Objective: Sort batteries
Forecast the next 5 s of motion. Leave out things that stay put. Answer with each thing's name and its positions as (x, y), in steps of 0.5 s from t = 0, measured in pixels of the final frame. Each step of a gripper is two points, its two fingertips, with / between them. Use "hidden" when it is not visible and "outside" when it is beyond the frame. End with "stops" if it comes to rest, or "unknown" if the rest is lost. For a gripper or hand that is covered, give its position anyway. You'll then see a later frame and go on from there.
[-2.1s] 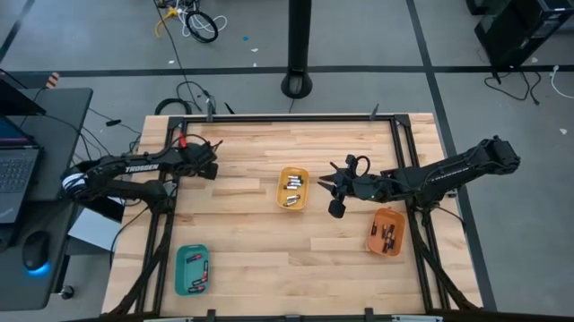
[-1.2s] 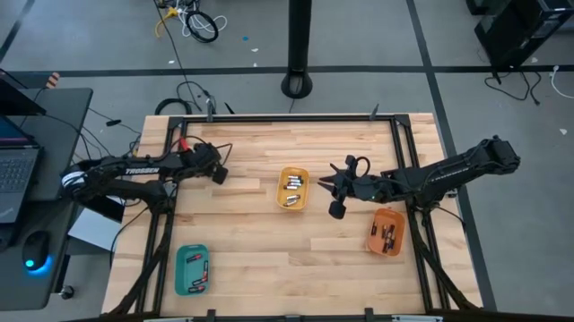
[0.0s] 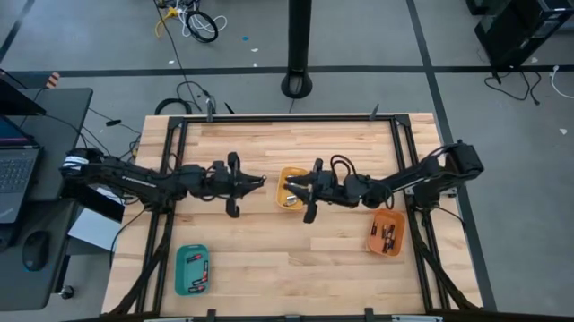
black and copper battery: (264, 178) (266, 185) (274, 188) (274, 186) (274, 185) (283, 175) (324, 189) hidden hidden hidden hidden
robot's left gripper: (263, 180)/(263, 183) (267, 186)/(266, 189) (274, 189)/(274, 192) (275, 187)/(275, 190) stops
robot's right gripper: (284, 186)/(286, 180) (273, 190)/(275, 178) (273, 191)/(274, 181) (273, 189)/(273, 186) (273, 186)/(273, 183) (280, 177)/(281, 173) (321, 192)/(322, 189) (360, 215)/(362, 213) (382, 225)/(385, 224) (390, 224)/(393, 223) (388, 221)/(391, 219)

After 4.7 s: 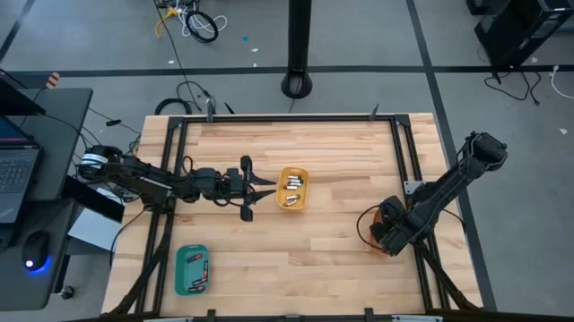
robot's left gripper: (276, 184)/(277, 191) (276, 184)/(277, 191) (276, 184)/(277, 191) (276, 184)/(277, 191) (275, 182)/(275, 189) (268, 181)/(268, 188) (265, 184)/(265, 186) (261, 185)/(261, 186) stops
robot's right gripper: (390, 223)/(393, 222) (385, 216)/(387, 214) (378, 219)/(380, 218) (380, 222)/(384, 220) (378, 223)/(386, 220) (377, 217)/(379, 215) (349, 205)/(349, 205) (315, 201)/(315, 201) (311, 196)/(311, 195) stops

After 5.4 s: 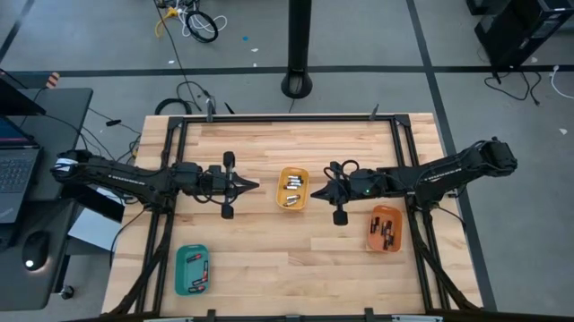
robot's left gripper: (259, 185)/(259, 186) (259, 185)/(259, 186) (259, 185)/(259, 186) (259, 185)/(259, 186) (259, 185)/(259, 186) (251, 184)/(251, 184) (251, 184)/(251, 185) (246, 189)/(246, 190) (241, 181)/(241, 182) (224, 177)/(224, 178) (221, 173)/(221, 174)
robot's right gripper: (311, 196)/(311, 196) (311, 196)/(311, 196) (311, 196)/(311, 196) (311, 196)/(311, 196) (311, 196)/(311, 196) (316, 190)/(316, 190) (328, 187)/(328, 187) (346, 191)/(346, 191) (358, 187)/(358, 187) (366, 185)/(366, 185) (358, 182)/(358, 182)

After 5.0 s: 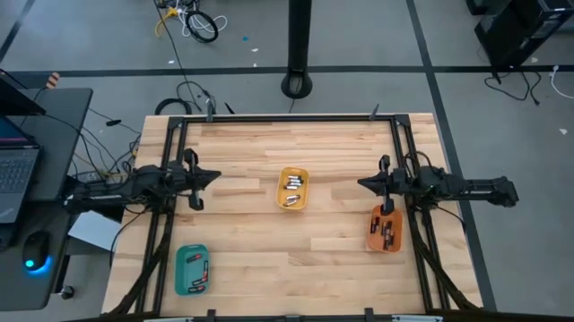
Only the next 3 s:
robot's right gripper: (358, 182)/(358, 182) (358, 173)/(358, 173) (358, 168)/(358, 167) stops

